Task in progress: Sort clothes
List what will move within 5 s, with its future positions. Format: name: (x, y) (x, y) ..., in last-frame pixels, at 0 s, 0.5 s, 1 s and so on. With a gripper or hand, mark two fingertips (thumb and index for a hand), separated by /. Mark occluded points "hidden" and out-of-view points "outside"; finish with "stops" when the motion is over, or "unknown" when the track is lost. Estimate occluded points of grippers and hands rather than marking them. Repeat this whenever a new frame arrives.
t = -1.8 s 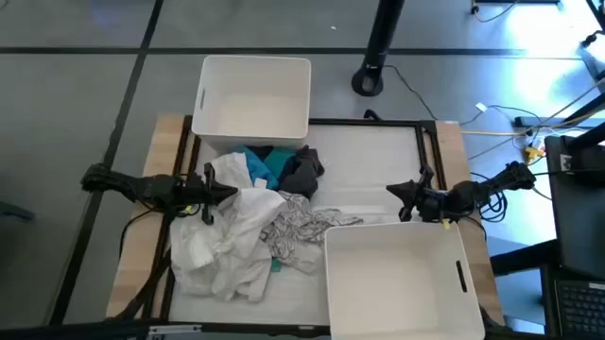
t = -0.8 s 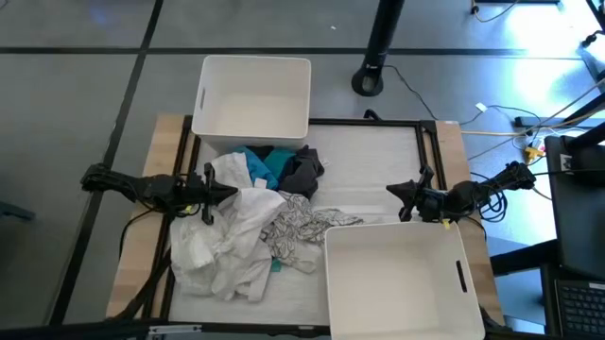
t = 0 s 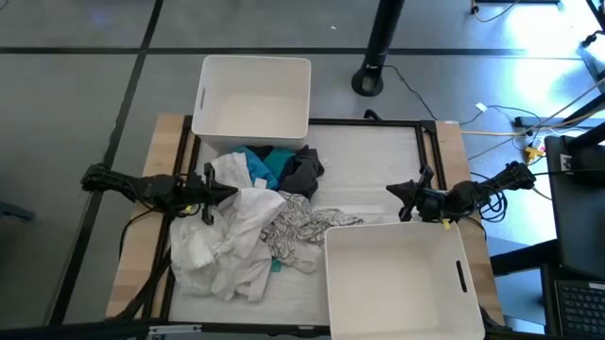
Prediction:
dark grey garment: (297, 171) (297, 171) (297, 171) (297, 171) (297, 171) (297, 171) (297, 171) (297, 171) (295, 167) (291, 159) (295, 147)
robot's left gripper: (237, 190)/(237, 190) (237, 187)/(237, 187) (231, 177)/(231, 178) (231, 170)/(231, 170) stops
robot's right gripper: (386, 188)/(386, 188) (392, 180)/(392, 180) (406, 150)/(406, 150) (373, 130)/(373, 130) (313, 133)/(313, 133) (297, 174)/(292, 161) (303, 187)/(295, 171) (304, 179)/(300, 172) (303, 158)/(303, 157) (310, 134)/(310, 133) (322, 110)/(322, 109)

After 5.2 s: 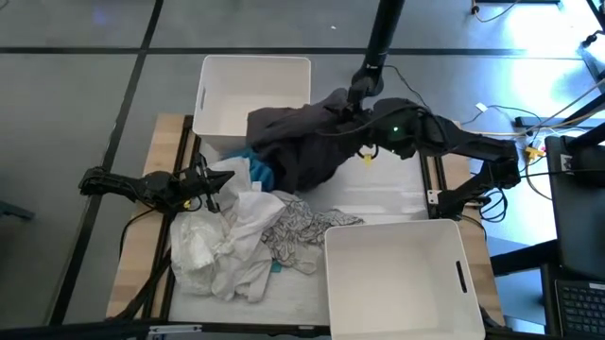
dark grey garment: (300, 141) (328, 115) (302, 82) (296, 72) (297, 94) (298, 112) (296, 114) stops
human hand: outside outside outside (334, 315)/(341, 297) (317, 310)/(324, 297) (303, 305)/(310, 297) outside outside outside outside outside
robot's right gripper: (327, 104)/(327, 102) (342, 57)/(343, 55) (331, 10)/(333, 9) outside (287, 21)/(287, 20) (278, 64)/(280, 57) (295, 84)/(296, 62) (332, 135)/(329, 116) (318, 159)/(317, 141) (317, 145)/(319, 128) (317, 134)/(317, 133)

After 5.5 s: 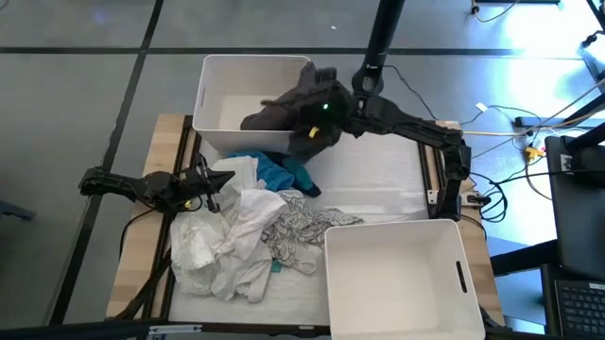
dark grey garment: (294, 114) (272, 111) (250, 108) (249, 110) (254, 113) (257, 115) stops
robot's right gripper: (312, 91)/(312, 91) (291, 61)/(291, 61) (254, 67)/(254, 66) (264, 91)/(264, 90) (269, 104)/(269, 91) (275, 119)/(272, 101) (284, 193)/(275, 177) (261, 221)/(253, 205) (259, 213)/(253, 199) (260, 198)/(259, 197) (258, 183)/(258, 183)

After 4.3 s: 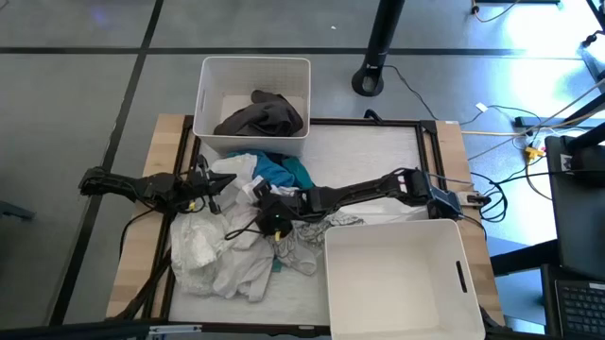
white shirt: (244, 229) (245, 227) (254, 221) (273, 201) (306, 179) (340, 170) (373, 161) (388, 183) (384, 213) (371, 227) (357, 240)
robot's right gripper: (259, 207)/(256, 201) (255, 192)/(254, 192) (273, 167)/(273, 166) (312, 130)/(312, 130) (342, 97)/(342, 96) (380, 73)/(381, 72) (411, 79)/(412, 78) (442, 132)/(443, 130) (415, 208)/(416, 206) (372, 255)/(372, 254) (376, 260)/(376, 257)

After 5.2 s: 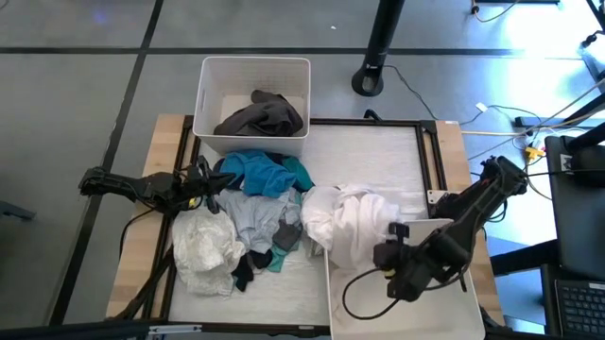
robot's right gripper: (376, 264)/(377, 254) (354, 216)/(356, 193) (351, 199)/(346, 179) (346, 213)/(336, 198) (341, 209)/(337, 201) (333, 207)/(327, 192) (325, 216)/(319, 200) (334, 222)/(329, 208) (330, 215)/(330, 214) (329, 205)/(329, 205) (338, 211)/(338, 211)

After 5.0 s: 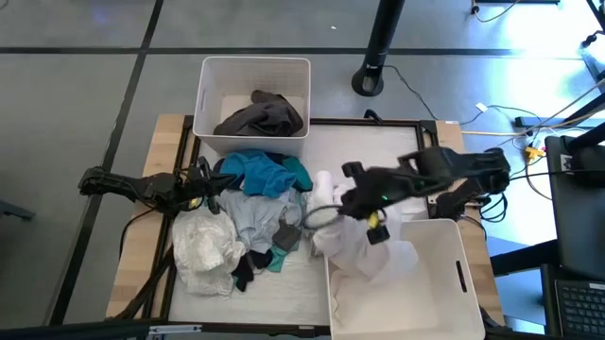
white shirt: (361, 241) (363, 243) (369, 250) (372, 255) (372, 255) (373, 256) (373, 257) (375, 260) (378, 268) (375, 280) (371, 288)
robot's right gripper: (339, 213)/(339, 213) (376, 235)/(376, 234) (402, 277)/(402, 277) (418, 292)/(421, 284) (395, 281)/(399, 260) (368, 234)/(367, 213) (368, 223)/(366, 213) (367, 231)/(367, 229) (392, 276)/(392, 274) (387, 294)/(387, 291) (365, 285)/(365, 274)

